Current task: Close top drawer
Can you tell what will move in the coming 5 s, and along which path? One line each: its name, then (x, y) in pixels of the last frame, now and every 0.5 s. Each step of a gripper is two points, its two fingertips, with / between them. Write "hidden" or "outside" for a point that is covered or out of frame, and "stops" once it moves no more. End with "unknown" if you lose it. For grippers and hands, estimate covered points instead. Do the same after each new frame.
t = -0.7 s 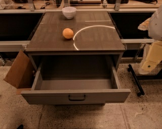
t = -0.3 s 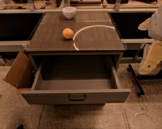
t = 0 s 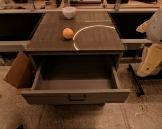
robot gripper: (137, 30)/(141, 75) (132, 43)/(136, 87) (128, 49)/(133, 93) (122, 56)/(129, 100) (111, 75)/(122, 119) (109, 81)/(120, 124) (109, 89)/(121, 127) (108, 98)/(119, 126) (108, 109)/(110, 115) (109, 110)/(110, 114) (109, 108)/(109, 111)

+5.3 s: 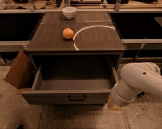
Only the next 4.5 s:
grey drawer with black handle: (76, 81) (76, 77) (76, 73) (76, 71) (76, 71) (76, 69) (76, 67) (76, 64) (76, 62) (76, 61)
robot gripper: (108, 105)/(109, 108) (108, 100)/(109, 102) (107, 94)/(108, 97) (106, 90)/(108, 92) (106, 89)/(107, 91) (106, 85)/(107, 87) (106, 81)/(107, 83) (105, 78)/(106, 80) (106, 76)/(107, 78) (106, 74)/(107, 76)

